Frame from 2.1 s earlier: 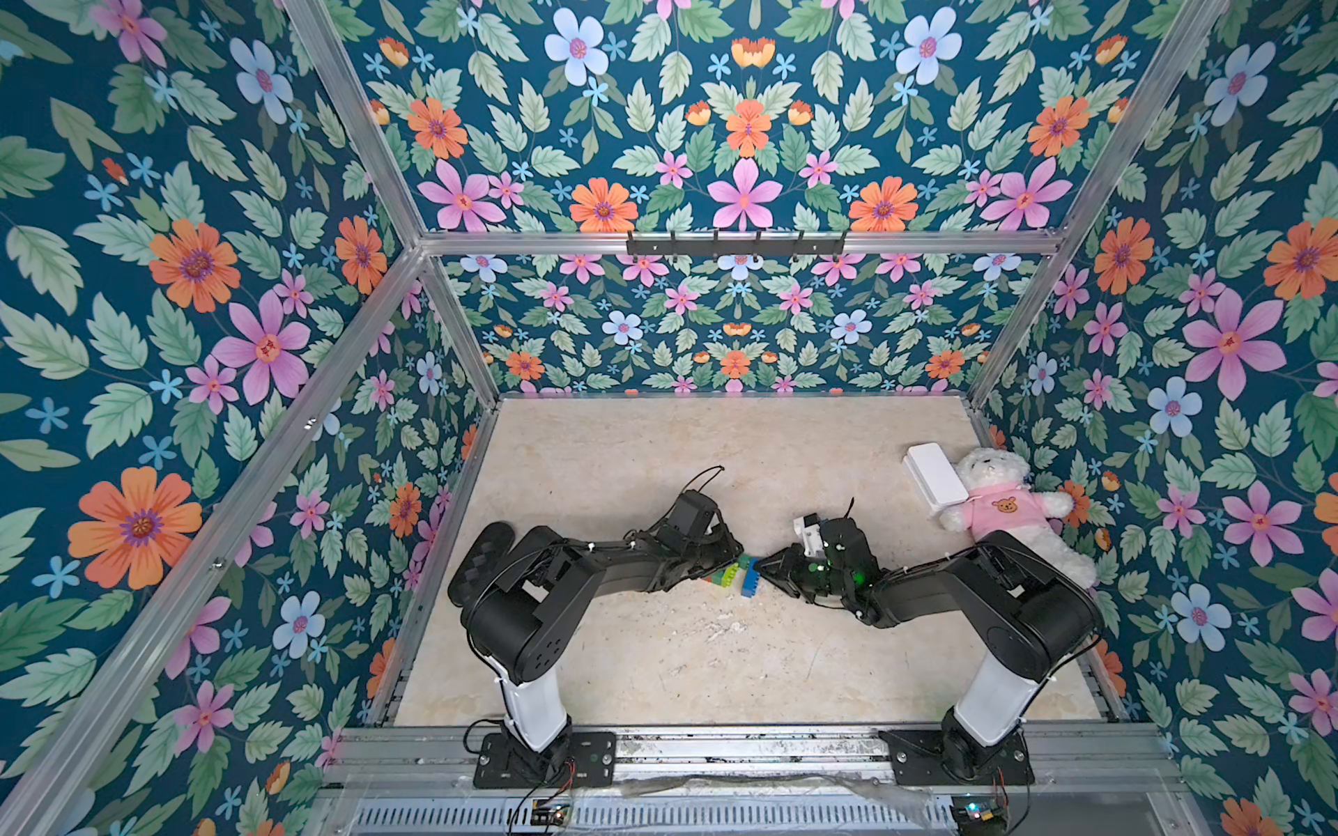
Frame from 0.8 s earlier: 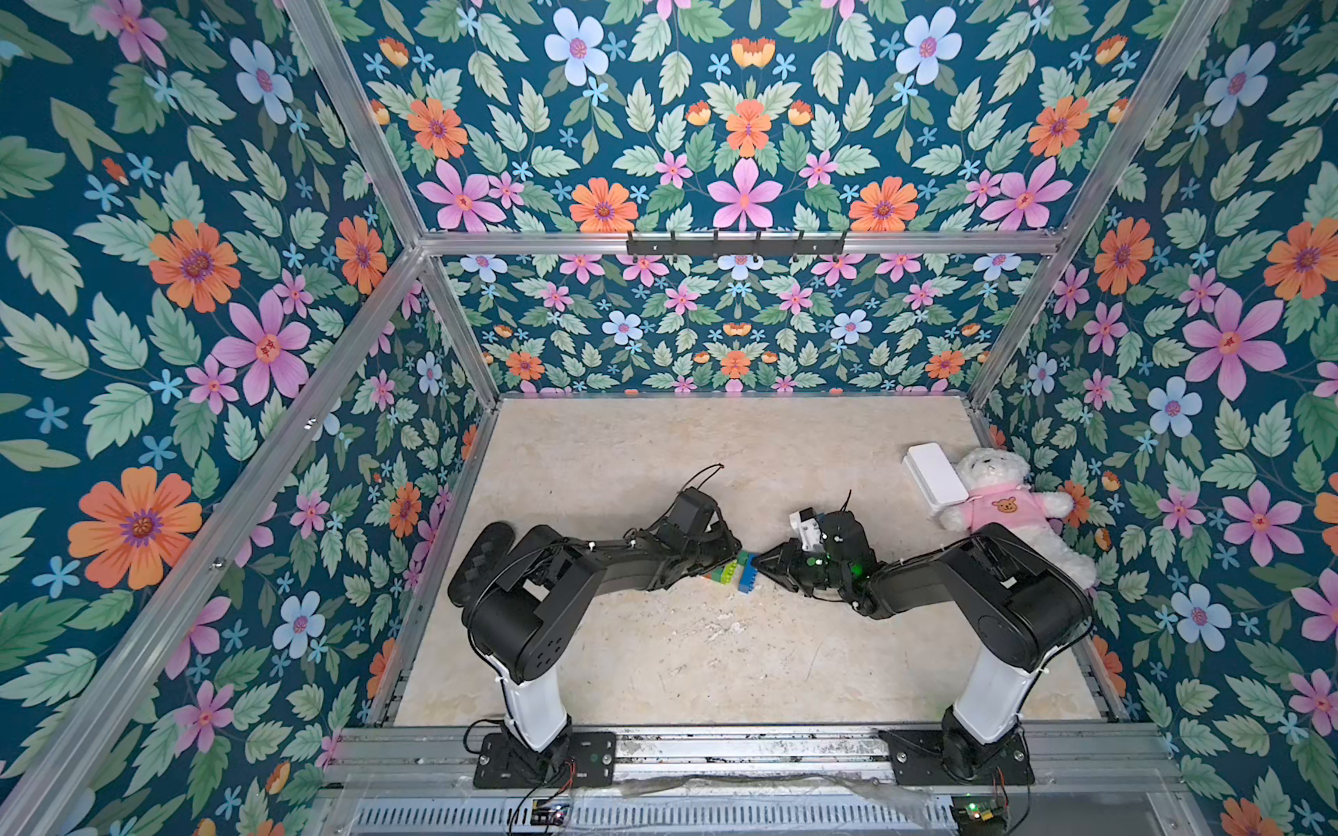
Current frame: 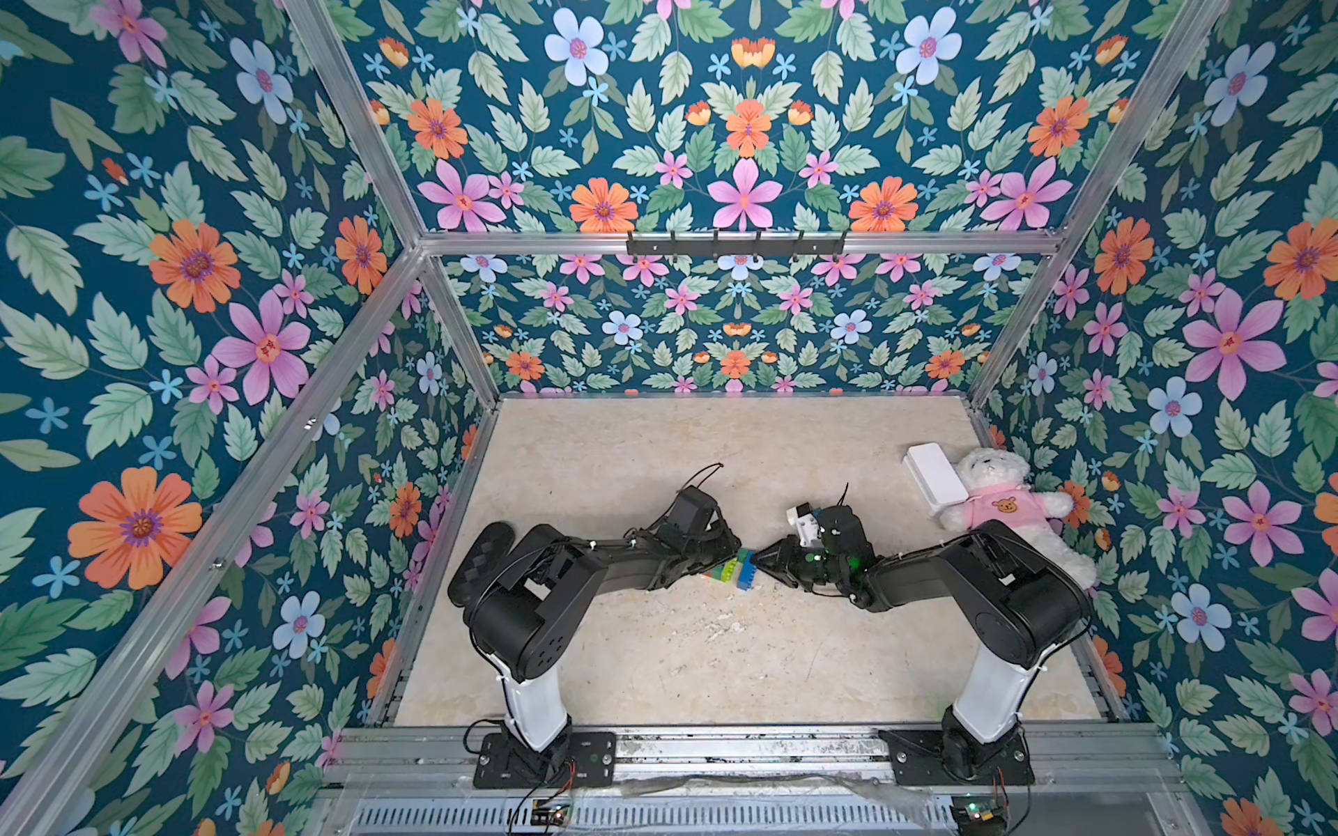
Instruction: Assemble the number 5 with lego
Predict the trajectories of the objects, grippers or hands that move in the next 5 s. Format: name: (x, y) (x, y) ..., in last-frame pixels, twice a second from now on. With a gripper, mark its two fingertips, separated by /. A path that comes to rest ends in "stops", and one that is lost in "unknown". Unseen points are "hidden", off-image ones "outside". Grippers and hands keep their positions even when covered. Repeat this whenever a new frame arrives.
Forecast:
left gripper: (738, 548)/(717, 566) (740, 548)/(719, 566) (743, 546)/(723, 565) (740, 541)/(725, 557) (715, 550)/(708, 567) (714, 552)/(707, 568) (717, 551)/(709, 568) (708, 552)/(703, 569) (671, 563)/(669, 584) (660, 575)/(658, 597) (656, 577)/(654, 599)
right gripper: (750, 554)/(753, 566) (749, 552)/(751, 565) (752, 552)/(753, 564) (758, 551)/(758, 562) (752, 550)/(754, 562) (746, 551)/(748, 564) (745, 549)/(747, 562) (741, 547)/(743, 561) (715, 548)/(717, 569) (693, 560)/(708, 578) (696, 573)/(753, 576)

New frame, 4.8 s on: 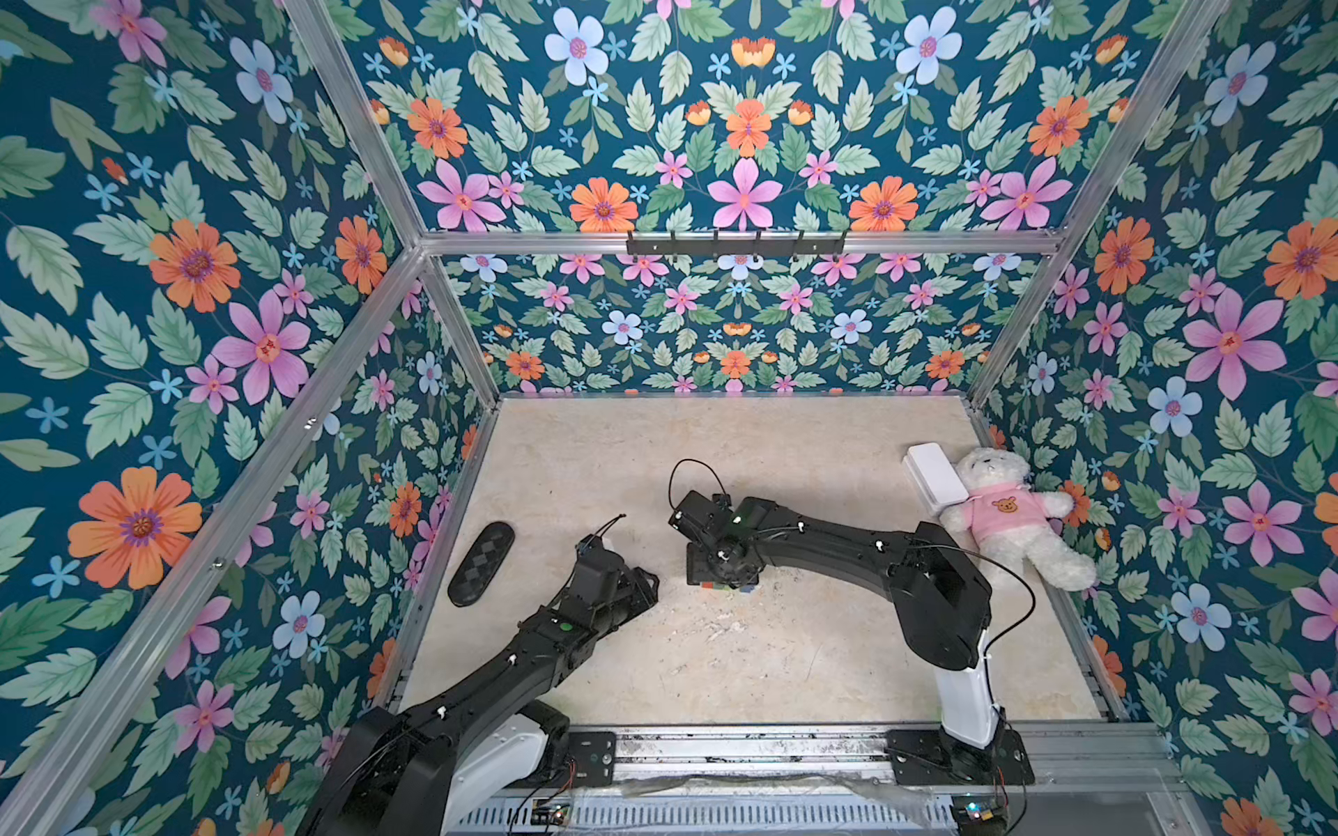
left gripper: (656, 577)/(654, 600) (656, 577)/(654, 598) (655, 577)/(653, 598) (653, 575)/(651, 596) (652, 575)/(650, 596) (651, 571)/(649, 593) (639, 561)/(639, 582) (631, 555)/(631, 576) stops
right gripper: (696, 573)/(753, 577) (696, 573)/(753, 575) (696, 576)/(749, 578) (696, 578)/(750, 580) (696, 581)/(750, 582) (700, 583)/(753, 577) (718, 578)/(756, 560) (738, 582)/(748, 551) (746, 583)/(746, 547) (750, 584)/(748, 545) (755, 589)/(751, 547)

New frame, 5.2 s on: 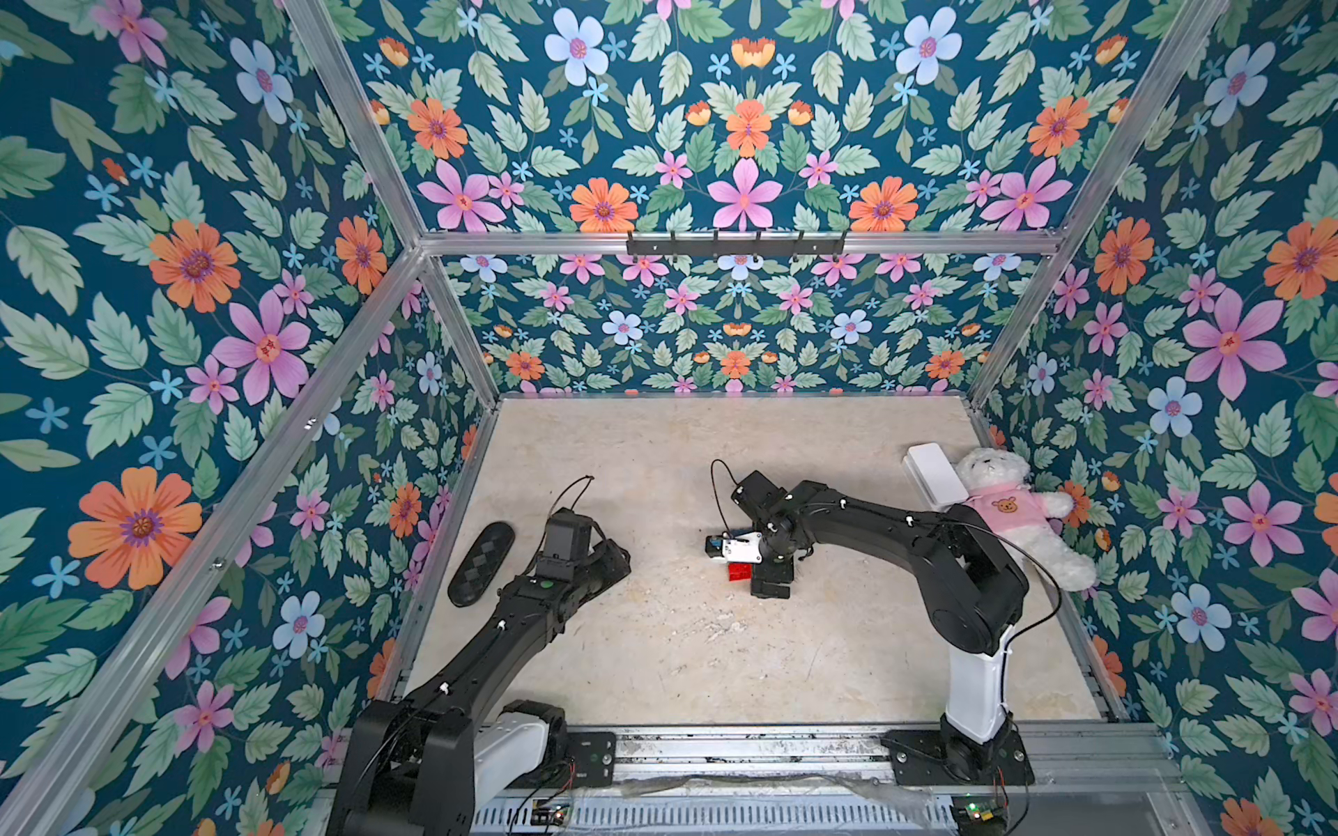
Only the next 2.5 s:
left gripper: (625, 552)/(627, 571) (625, 548)/(627, 566) (625, 507)/(633, 535) (604, 500)/(619, 525) (570, 519)/(587, 532) (565, 512)/(585, 527)
right gripper: (757, 591)/(753, 548) (765, 604)/(763, 560) (806, 577)/(793, 533) (861, 558)/(859, 521) (915, 551)/(932, 527) (912, 537)/(932, 504)

